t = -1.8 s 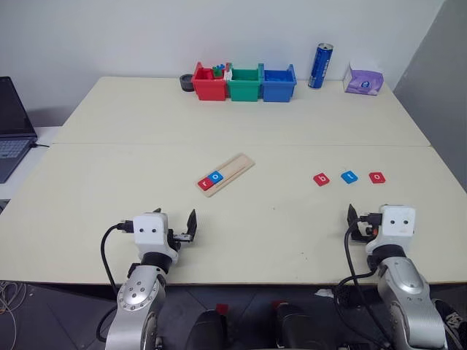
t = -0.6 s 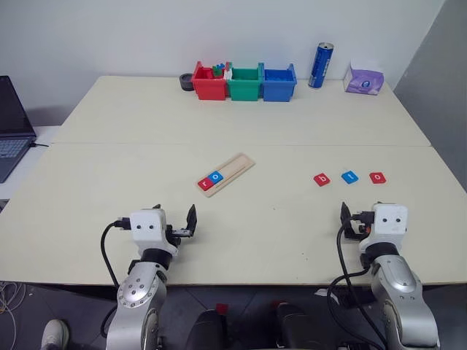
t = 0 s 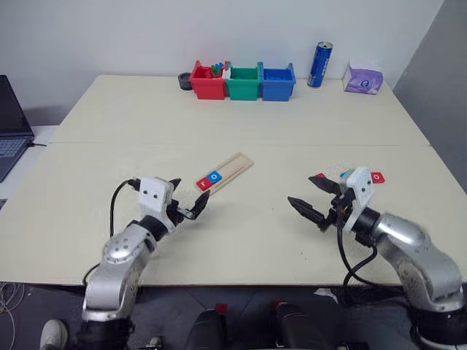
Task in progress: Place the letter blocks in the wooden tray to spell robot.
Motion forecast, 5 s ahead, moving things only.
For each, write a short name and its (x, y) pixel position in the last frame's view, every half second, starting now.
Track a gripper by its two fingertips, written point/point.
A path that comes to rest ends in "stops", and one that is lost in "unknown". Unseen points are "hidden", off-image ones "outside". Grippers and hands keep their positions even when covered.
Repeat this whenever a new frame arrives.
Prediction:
wooden tray: (225, 174) (225, 174) (225, 174) (226, 174) (234, 191) (239, 213) (242, 214) stops
red letter r block: (205, 184) (205, 184) (205, 184) (206, 183) (211, 197) (212, 213) (215, 211) stops
blue letter o block: (215, 177) (215, 177) (215, 177) (216, 177) (224, 192) (228, 211) stops
left gripper: (181, 179)/(210, 190) (195, 174)/(217, 188) (202, 174)/(222, 189) (205, 174)/(223, 189) (213, 187)/(226, 206) (220, 202)/(224, 227) (224, 200)/(225, 226) (226, 198)/(226, 225) (223, 201)/(221, 228) (216, 201)/(214, 229) (224, 182)/(228, 211)
right gripper: (287, 197)/(308, 178) (279, 195)/(295, 174) (279, 191)/(296, 171) (279, 189)/(297, 170) (281, 200)/(296, 176) (281, 216)/(292, 187) (281, 220)/(290, 189) (281, 218)/(290, 188) (280, 216)/(289, 186) (280, 213)/(289, 184) (293, 200)/(309, 176)

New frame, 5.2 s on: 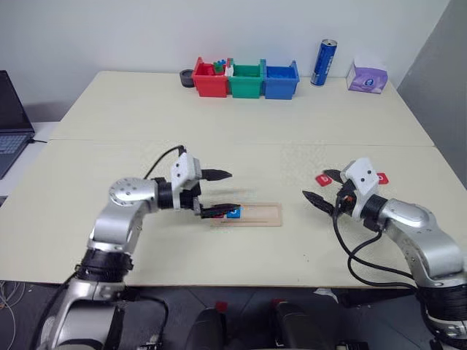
red letter b block: (322, 179) (322, 179) (322, 179) (320, 198) (319, 217) (310, 226) stops
left gripper: (233, 175)/(241, 206) (246, 174)/(260, 204) (249, 177)/(263, 207) (248, 191)/(258, 225) (247, 204)/(254, 242) (250, 206)/(256, 244) (250, 206)/(255, 243) stops
right gripper: (302, 191)/(323, 171) (306, 182)/(331, 174) (307, 184)/(327, 176) (310, 202)/(326, 194) (312, 220)/(325, 213) (298, 216)/(318, 206) (294, 206)/(316, 190) (304, 238)/(304, 206) (306, 238)/(304, 210) (306, 228)/(305, 225) (307, 232)/(304, 219)

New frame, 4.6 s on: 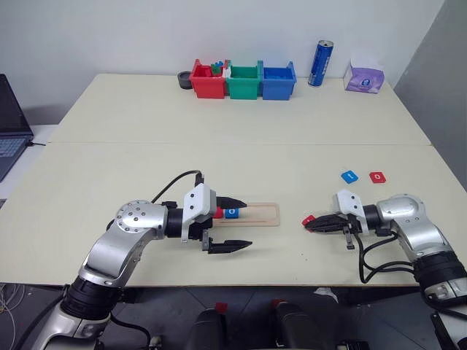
red letter b block: (311, 223) (311, 223) (311, 223) (311, 221) (311, 221) (306, 232) (303, 234) (303, 234) (300, 233) (263, 212) (252, 209)
left gripper: (247, 205)/(253, 242) (247, 204)/(253, 241) (247, 203)/(253, 241) (248, 202)/(254, 240) (249, 202)/(255, 239) (251, 200)/(257, 237) (251, 199)/(257, 236) (252, 199)/(258, 236) (244, 205)/(250, 241) (201, 201)/(207, 235) (202, 204)/(209, 237)
right gripper: (305, 228)/(304, 225) (308, 233)/(304, 217) (310, 237)/(304, 209) (308, 232)/(302, 208) (305, 229)/(302, 214) (299, 240)/(298, 225) (297, 242)/(298, 213) (298, 244)/(298, 224) (294, 241)/(293, 225) (257, 219)/(258, 205) (245, 215)/(247, 201)

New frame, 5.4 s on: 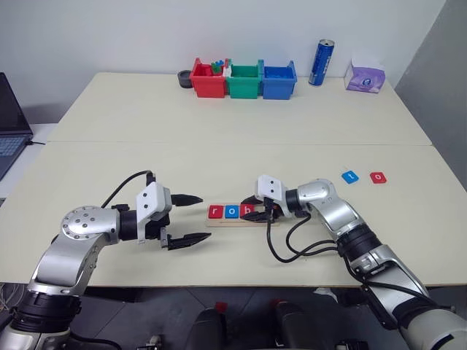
red letter o block: (378, 178) (378, 178) (378, 178) hidden (378, 178) (379, 178) (379, 177) (352, 195) (320, 217) stops
left gripper: (204, 200)/(212, 233) (204, 199)/(212, 233) (212, 194)/(220, 228) (253, 172)/(266, 207) (290, 167)/(305, 197) (296, 168)/(311, 199) (302, 169)/(317, 201) (288, 181)/(301, 214) (277, 194)/(287, 227) stops
right gripper: (240, 217)/(241, 203) (240, 217)/(241, 203) (251, 215)/(256, 188) (311, 173)/(329, 153) (367, 164)/(393, 160) (370, 171)/(390, 169) (372, 179)/(387, 177) (344, 195)/(360, 195) (310, 219)/(328, 219) (314, 180)/(346, 179) (311, 203)/(332, 191)

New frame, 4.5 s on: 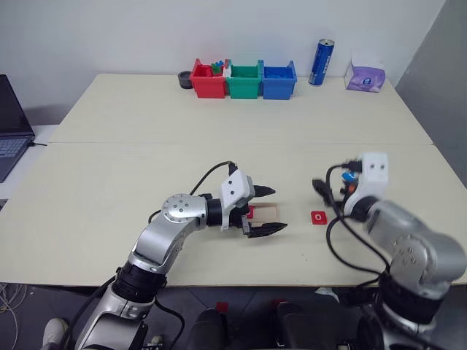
red letter o block: (320, 217) (320, 217) (320, 217) (320, 217) (310, 215) (273, 212) (269, 211) (264, 210) stops
left gripper: (276, 191)/(287, 225) (275, 192)/(286, 225) (273, 193)/(284, 226) (275, 194)/(285, 227) (264, 190)/(274, 223) (216, 171)/(226, 202) (216, 177)/(226, 208) (216, 182)/(225, 214) stops
right gripper: (314, 180)/(346, 179) (311, 203)/(332, 191) (309, 225)/(318, 202) (312, 232)/(315, 207) (305, 222)/(308, 208) (268, 219)/(271, 205) (264, 218)/(266, 204) (260, 217)/(262, 203) (258, 218)/(260, 202) (259, 223)/(260, 201) (260, 223)/(261, 204)

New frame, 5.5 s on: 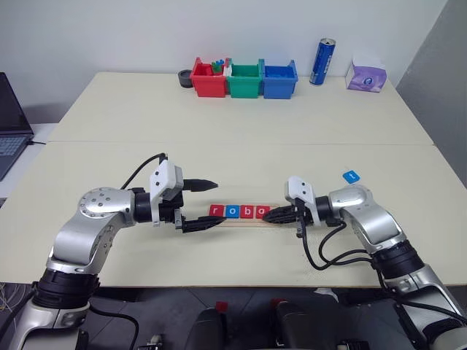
red letter o block: (263, 212) (263, 212) (263, 212) (263, 212) (263, 212) (263, 212) (260, 212) (254, 211) stops
left gripper: (218, 186)/(227, 218) (218, 186)/(227, 218) (219, 186)/(228, 218) (219, 186)/(228, 218) (219, 186)/(228, 218) (219, 186)/(228, 218) (218, 186)/(227, 218) (218, 189)/(226, 222) (227, 184)/(237, 217) (272, 167)/(288, 197) (291, 159)/(309, 188)
right gripper: (262, 219)/(263, 217) (257, 219)/(258, 217) (258, 216)/(259, 214) (265, 210)/(266, 207) (272, 219)/(275, 200) (270, 211)/(271, 208) (266, 214)/(267, 211) (261, 212)/(262, 209) (281, 197)/(287, 186) (321, 172)/(346, 162) (332, 173)/(358, 164)

